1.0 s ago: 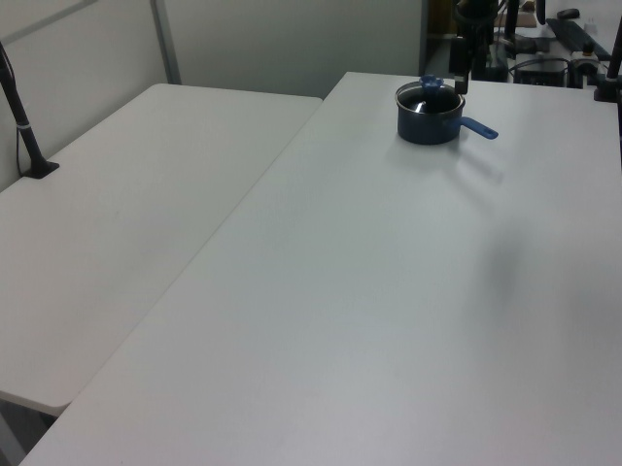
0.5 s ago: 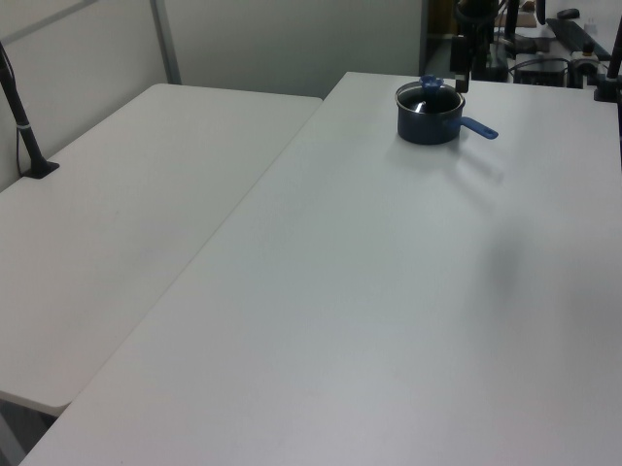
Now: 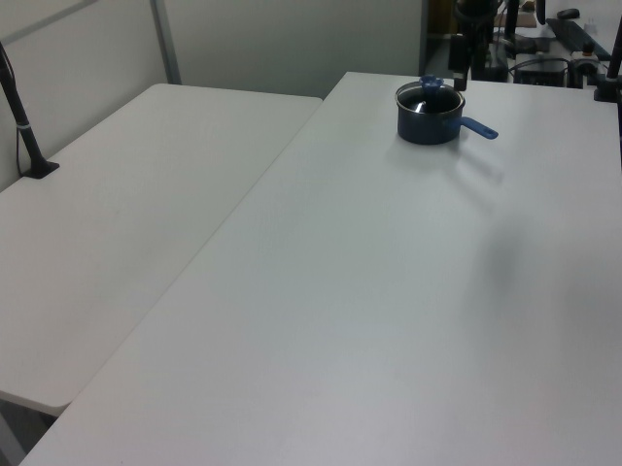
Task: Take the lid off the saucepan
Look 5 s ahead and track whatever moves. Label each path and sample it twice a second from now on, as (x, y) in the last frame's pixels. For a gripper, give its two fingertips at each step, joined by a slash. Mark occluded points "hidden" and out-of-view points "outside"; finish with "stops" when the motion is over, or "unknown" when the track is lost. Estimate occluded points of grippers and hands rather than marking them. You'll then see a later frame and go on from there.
glass lid with blue knob: (431, 96) (431, 96) (431, 96) (431, 96) (430, 95) (430, 95) (430, 96) (429, 97) (425, 92) (416, 106) (411, 167)
gripper: (477, 72)/(460, 91) (464, 61)/(440, 76) (455, 56)/(430, 68) (457, 65)/(434, 80) (447, 69)/(425, 83) (441, 65)/(419, 79) (439, 74)/(416, 88) (436, 79)/(418, 91) (433, 75)/(419, 84) (423, 78)/(410, 87) (407, 144)/(397, 157)

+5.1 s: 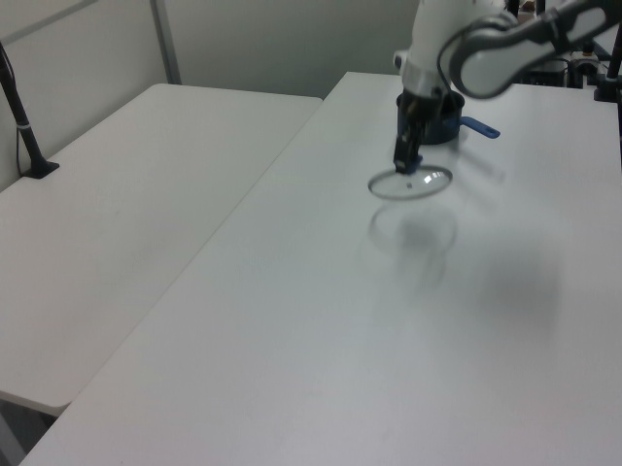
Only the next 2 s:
glass lid with blue knob: (410, 180) (429, 224) (438, 236) stops
gripper: (409, 157)/(399, 171) (425, 205)/(418, 223) (443, 213)/(437, 236) (442, 144)/(427, 171) (468, 94)/(450, 113)

